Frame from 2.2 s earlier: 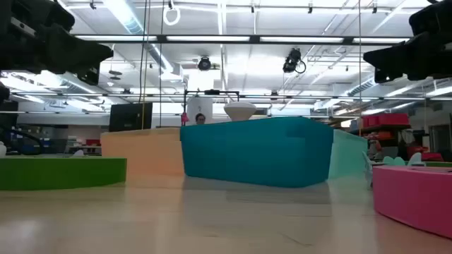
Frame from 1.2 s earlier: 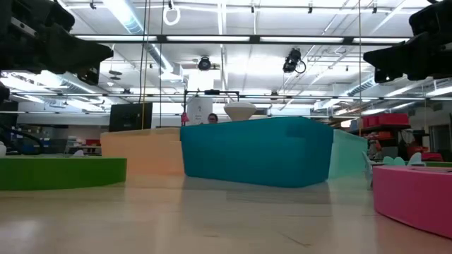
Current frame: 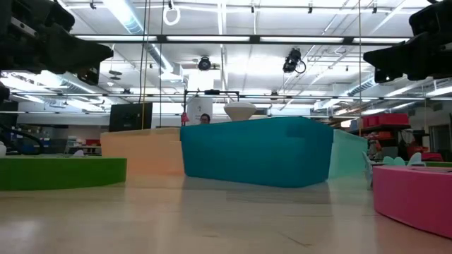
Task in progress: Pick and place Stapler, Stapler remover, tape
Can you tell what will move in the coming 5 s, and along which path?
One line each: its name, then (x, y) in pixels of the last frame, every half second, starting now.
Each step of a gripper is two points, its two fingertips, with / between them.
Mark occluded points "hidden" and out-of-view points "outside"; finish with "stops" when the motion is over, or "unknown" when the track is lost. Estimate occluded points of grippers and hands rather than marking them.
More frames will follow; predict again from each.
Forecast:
robot's right gripper: (367, 57)/(366, 57) (367, 57)/(366, 57) (367, 57)/(366, 57) (369, 21)/(369, 21) outside outside outside (360, 8)/(360, 8) (369, 49)/(369, 49) (375, 69)/(375, 69) (402, 85)/(402, 86)

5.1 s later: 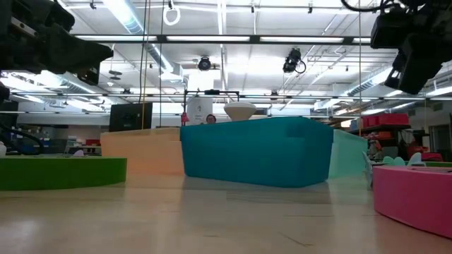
green tape roll: (434, 171) (434, 171) (434, 171) (434, 171) (434, 171) (434, 171) (434, 171) (434, 171) (432, 171) (424, 153) (432, 136)
robot's right gripper: (404, 89)/(404, 90) (429, 117)/(428, 118) (431, 131)/(429, 133) (443, 138)/(425, 146) (445, 162)/(423, 161) (444, 184)/(422, 179) (441, 185)/(425, 181) (440, 185)/(429, 182) (439, 182)/(431, 180) (448, 160)/(440, 159) outside

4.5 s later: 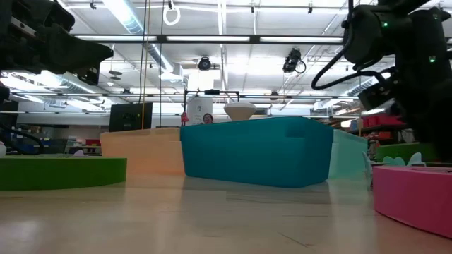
green tape roll: (424, 153) (432, 136) (389, 110) (334, 106) (306, 108) (309, 130) hidden hidden hidden hidden hidden
robot's right gripper: (448, 160)/(440, 159) outside (398, 118)/(393, 118) (325, 108)/(323, 109) (300, 108)/(301, 110) (302, 131)/(303, 133) (306, 144)/(307, 145) (299, 142)/(300, 143) stops

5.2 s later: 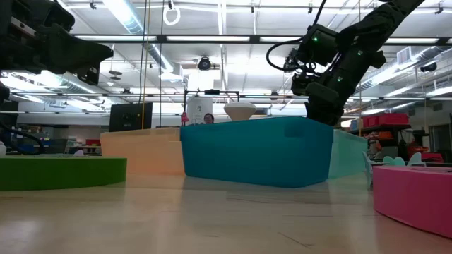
robot's right gripper: (299, 142)/(301, 143) (299, 142)/(301, 143) (299, 142)/(301, 143) (299, 142)/(301, 143) (289, 132)/(290, 135) (293, 135)/(294, 138) (295, 138)/(297, 140) (297, 139)/(298, 141) stops

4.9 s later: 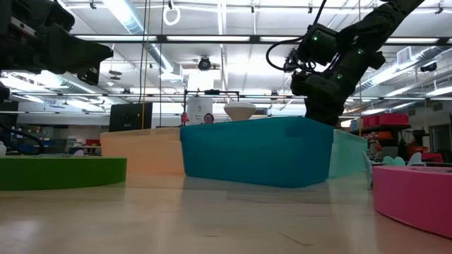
robot's right gripper: (298, 140)/(300, 142) (300, 141)/(301, 143) (306, 144)/(308, 147) (307, 132)/(308, 143) (305, 91)/(304, 104) (357, 93)/(351, 108) (411, 101)/(406, 117) (418, 115)/(412, 128) (410, 139)/(407, 152) (404, 153)/(401, 164) (400, 159)/(396, 171)

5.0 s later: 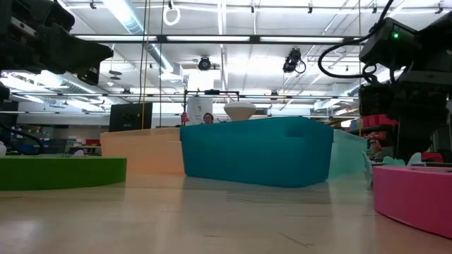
mint green bunny stapler: (401, 171) (401, 171) (401, 171) (406, 171) (408, 158) (370, 103) (324, 41) (292, 38) (273, 51) (258, 45) (248, 70)
robot's right gripper: (400, 159)/(396, 171) (398, 159)/(394, 170) (393, 163)/(391, 167) (392, 165)/(392, 165) (396, 159)/(396, 159) (357, 104)/(357, 104) (316, 42)/(316, 42) (285, 40)/(285, 40) (266, 53)/(266, 53) (254, 35)/(254, 35) (245, 61)/(245, 61)

